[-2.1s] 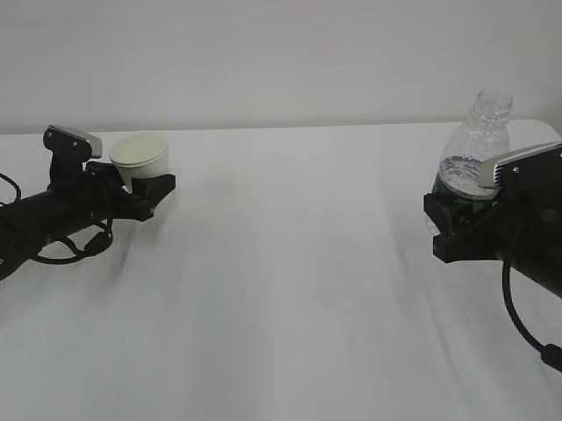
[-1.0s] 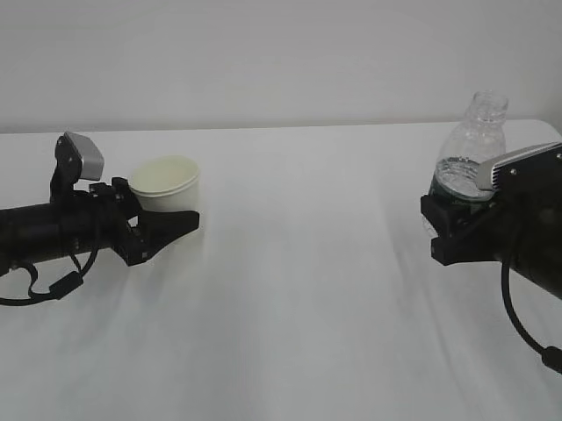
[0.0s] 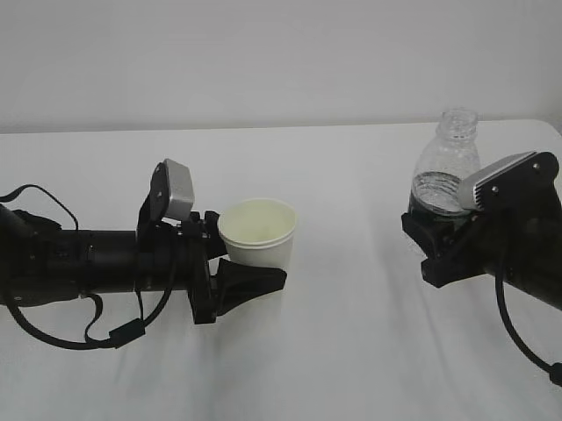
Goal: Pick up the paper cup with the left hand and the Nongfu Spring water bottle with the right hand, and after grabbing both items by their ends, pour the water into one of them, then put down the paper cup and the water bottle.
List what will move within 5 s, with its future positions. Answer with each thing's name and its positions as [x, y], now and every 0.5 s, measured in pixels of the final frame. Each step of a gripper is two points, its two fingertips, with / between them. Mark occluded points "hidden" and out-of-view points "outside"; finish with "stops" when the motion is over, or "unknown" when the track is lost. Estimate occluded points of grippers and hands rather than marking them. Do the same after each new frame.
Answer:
white paper cup: [258, 245] [266, 251] [274, 257] [282, 264] [288, 269] [294, 274] [299, 277] [299, 272] [303, 268] [311, 270] [312, 268]
clear plastic water bottle: [443, 187] [427, 183] [411, 180] [394, 176] [388, 175] [382, 174] [376, 173] [371, 174] stops
robot's left gripper: [269, 245]/[282, 277] [275, 247]/[287, 281] [290, 256]/[301, 295] [292, 260]/[302, 299] [292, 261]/[302, 300] [296, 264]/[306, 303] [309, 275]/[318, 317] [308, 269]/[319, 309] [309, 264]/[321, 304] [318, 264]/[331, 305] [319, 265]/[332, 305]
robot's right gripper: [405, 223]/[437, 205] [394, 233]/[423, 211] [383, 240]/[410, 215] [363, 216]/[388, 190] [359, 201]/[384, 174] [361, 205]/[382, 175] [362, 211]/[380, 177] [363, 211]/[378, 175] [362, 204]/[377, 167] [363, 201]/[375, 163] [364, 195]/[375, 156]

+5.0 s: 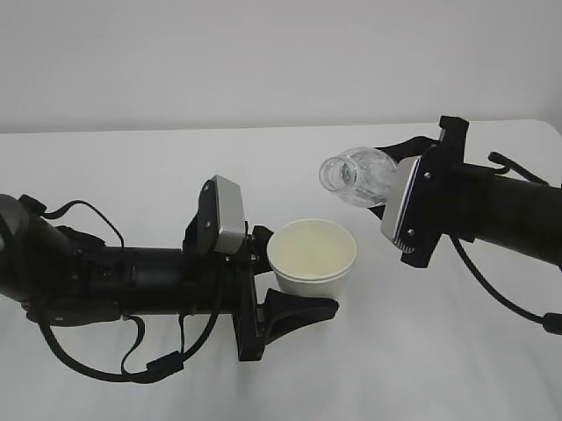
clear plastic water bottle: [369, 176] [370, 173] [371, 171] [373, 168] [373, 168] [373, 168] [372, 168] [371, 168] [370, 168] [370, 166] [369, 163]
robot's right gripper: [364, 195]/[375, 156] [370, 188]/[380, 149] [370, 182]/[378, 142] [372, 175]/[379, 135] [372, 173]/[378, 134] [374, 173]/[378, 134] [368, 173]/[372, 135] [368, 166]/[372, 129] [368, 165]/[371, 128] [368, 162]/[371, 124] [368, 158]/[371, 120]

